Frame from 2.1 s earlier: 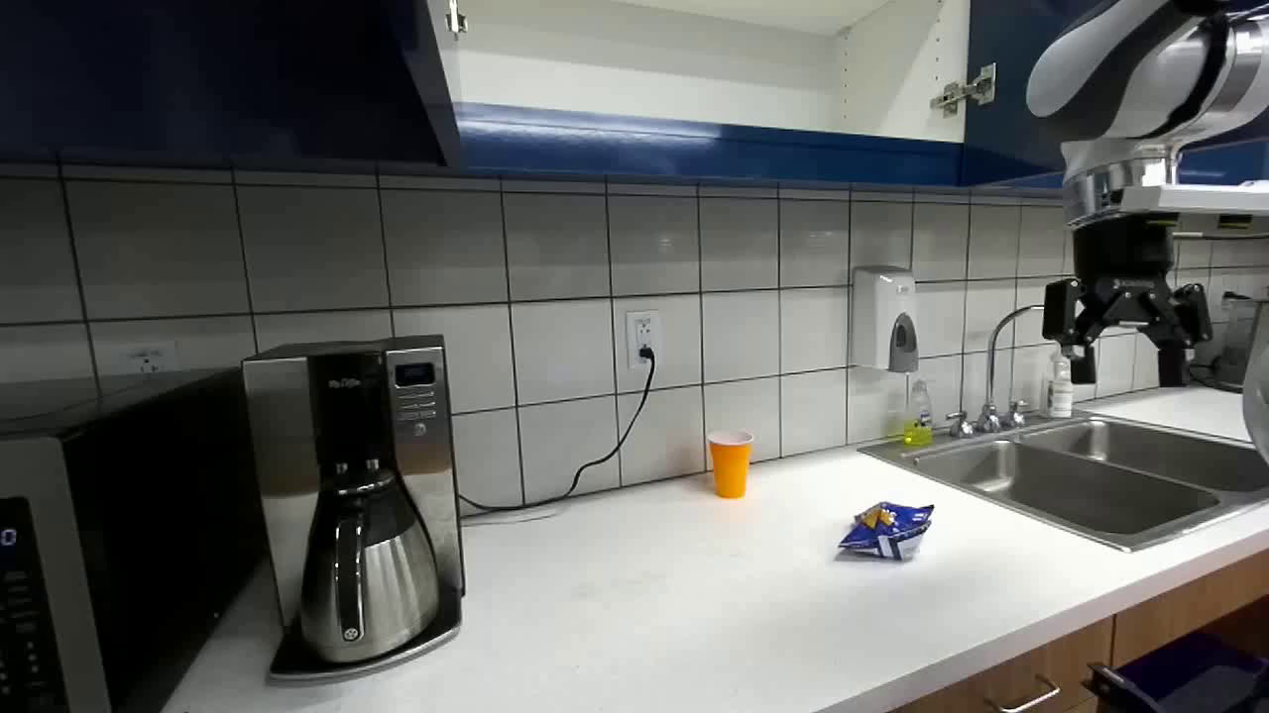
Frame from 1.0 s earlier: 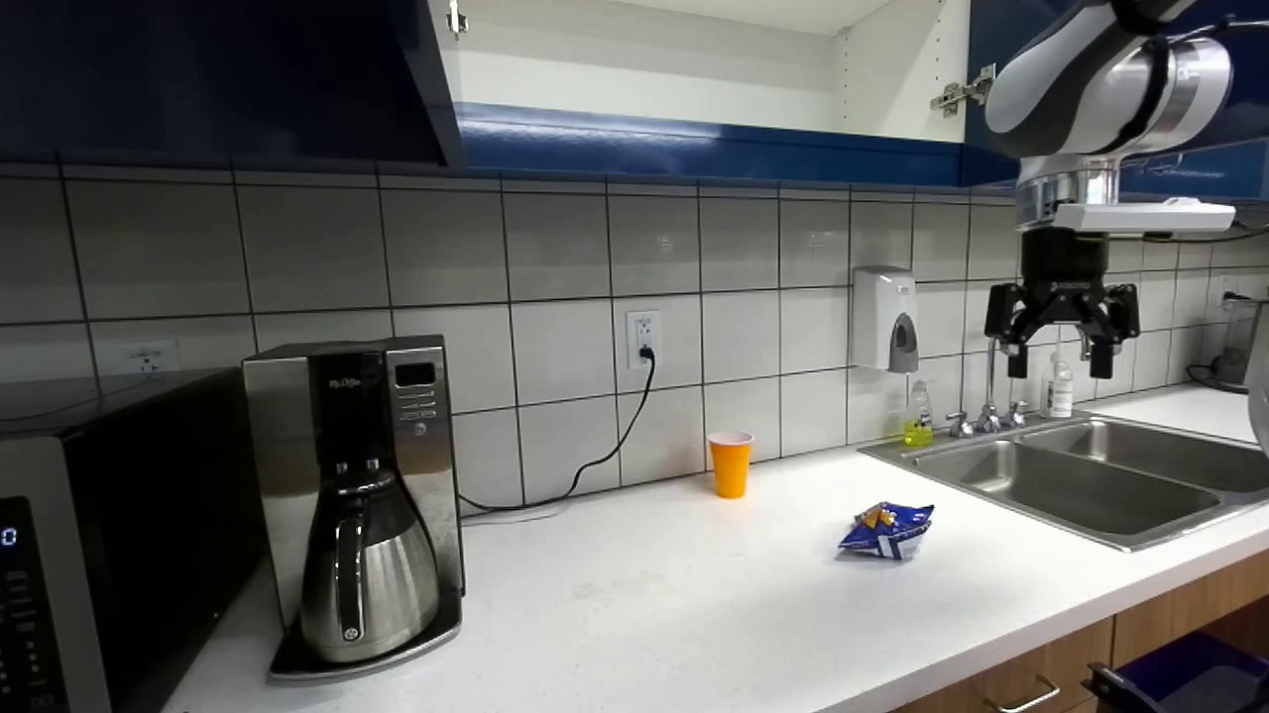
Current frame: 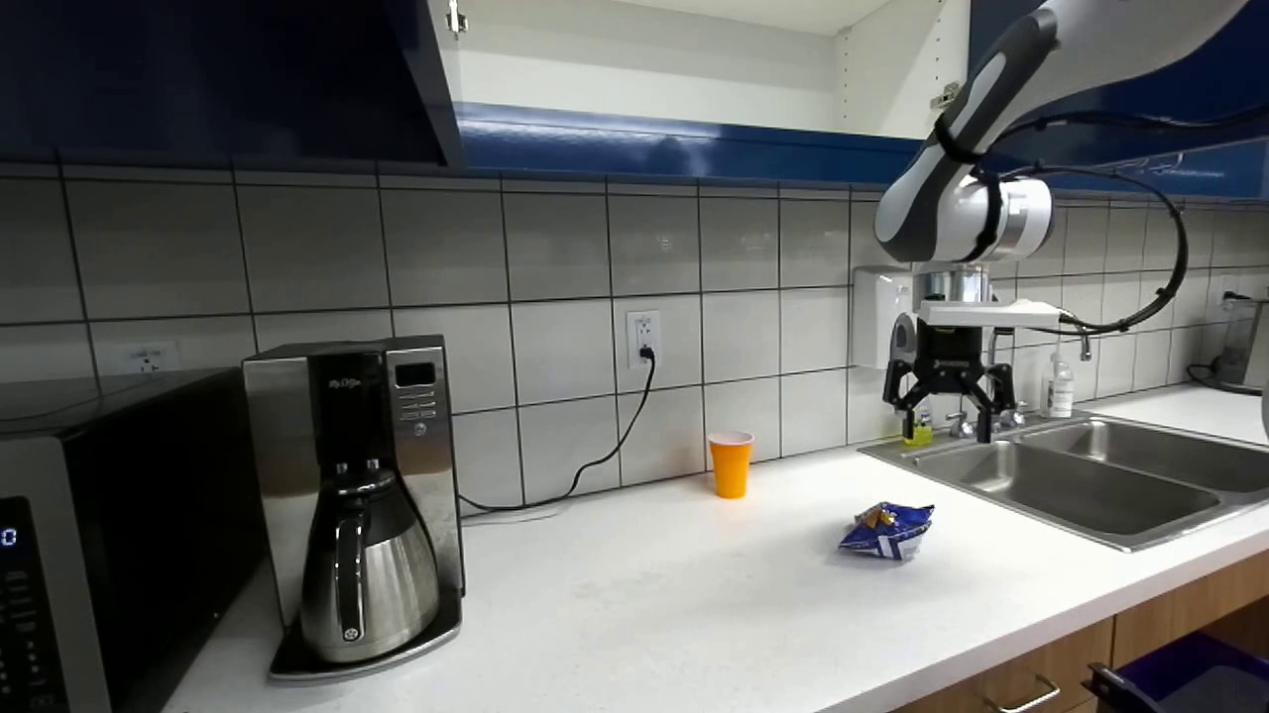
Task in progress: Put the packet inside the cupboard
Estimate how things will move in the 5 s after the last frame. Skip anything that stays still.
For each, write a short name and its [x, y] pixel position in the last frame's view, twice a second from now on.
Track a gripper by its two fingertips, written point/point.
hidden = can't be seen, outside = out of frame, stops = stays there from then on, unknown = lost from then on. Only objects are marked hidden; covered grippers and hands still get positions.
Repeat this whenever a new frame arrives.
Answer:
gripper: [981, 442]/[913, 439] [959, 470]/[894, 467] [934, 481]/[871, 480] [921, 496]/[860, 495] [912, 504]/[853, 502] [906, 509]/[847, 508] [904, 512]/[845, 510] [898, 519]/[850, 517] [879, 522]/[865, 521] [867, 516]/[866, 516] [864, 511]/[864, 511]

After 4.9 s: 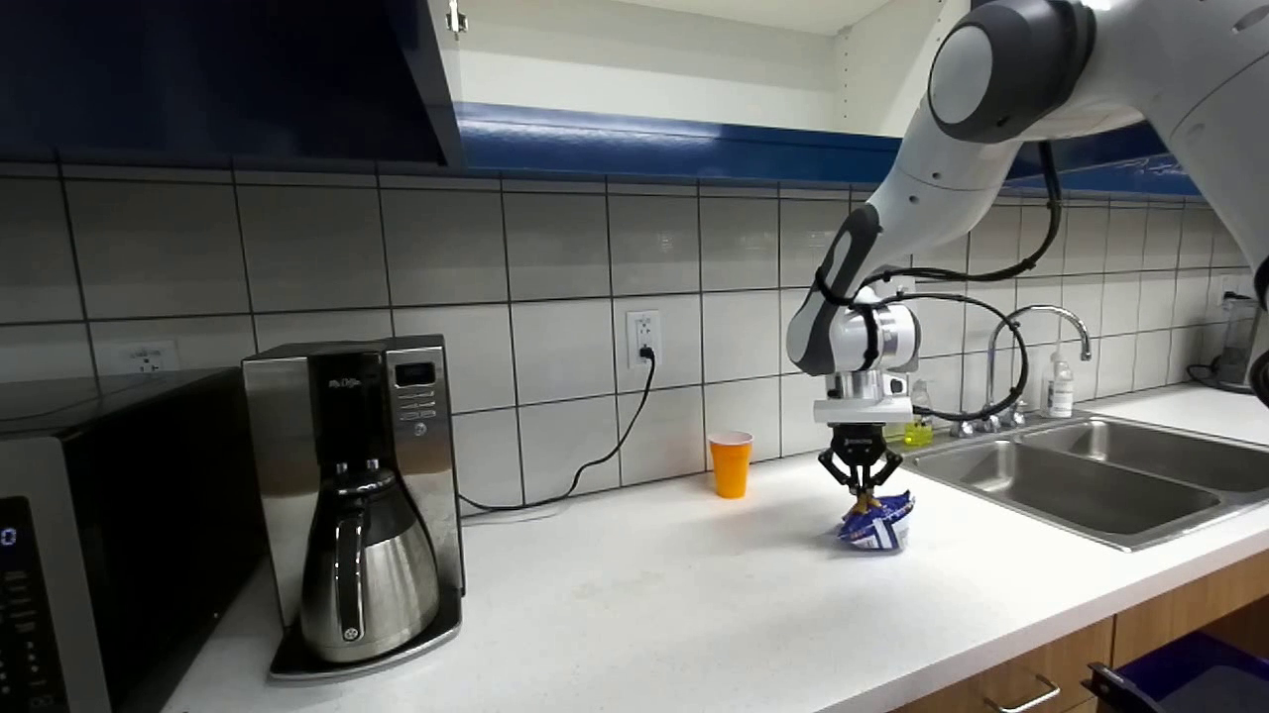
blue chip packet: [874, 523] [883, 515] [892, 507] [918, 491] [942, 434] [936, 307] [931, 180] [922, 59] [868, 19] [824, 20] [789, 46]
gripper: [865, 512]/[864, 512] [869, 507]/[869, 507] [883, 500]/[882, 500] [907, 485]/[907, 485] [933, 425]/[932, 425] [948, 303]/[947, 303] [946, 149]/[945, 149] [912, 45]/[912, 45] [860, 2]/[859, 2] [818, 3]/[817, 3] [778, 34]/[777, 34]

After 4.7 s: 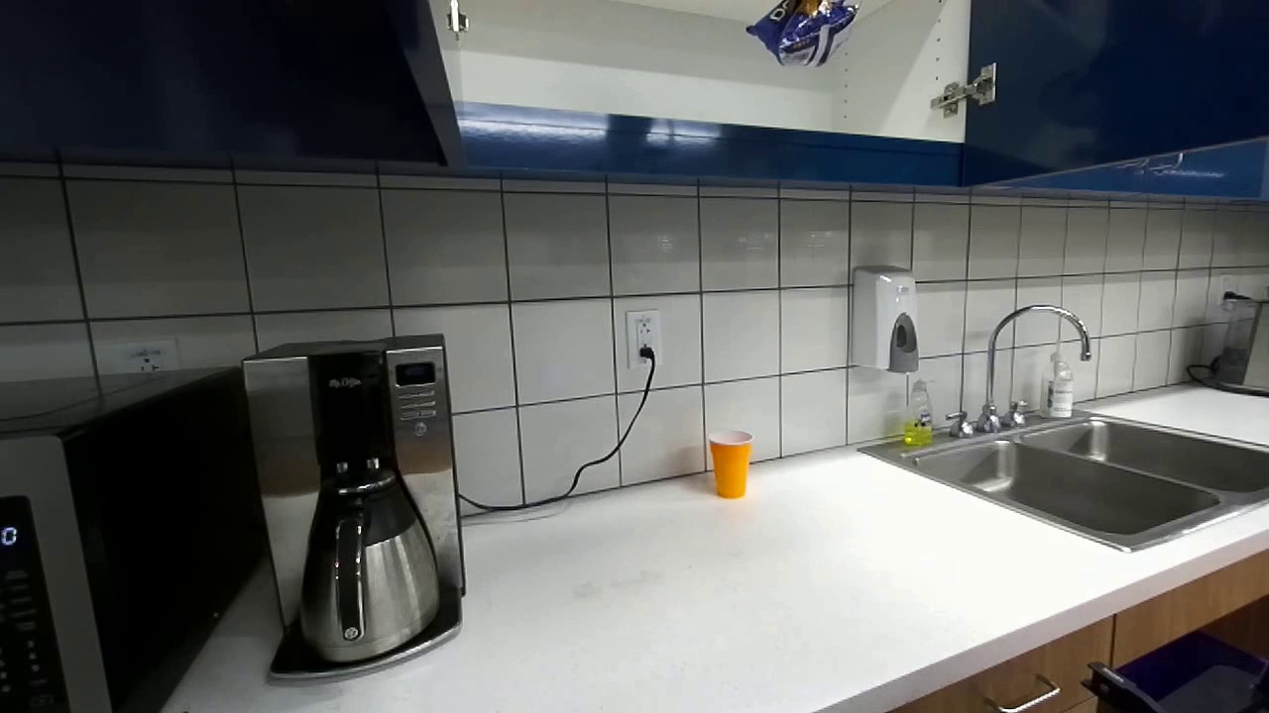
blue chip packet: [803, 30] [777, 59] [770, 79] [765, 97] [768, 107] stops
gripper: [795, 16]/[795, 16] [769, 48]/[768, 48] [759, 68]/[759, 68] [756, 90]/[755, 90] [759, 102]/[755, 102] [778, 99]/[742, 97] [796, 80]/[742, 77] [805, 65]/[750, 61] [820, 41]/[763, 37] [841, 24]/[783, 21] [881, 24]/[821, 20]

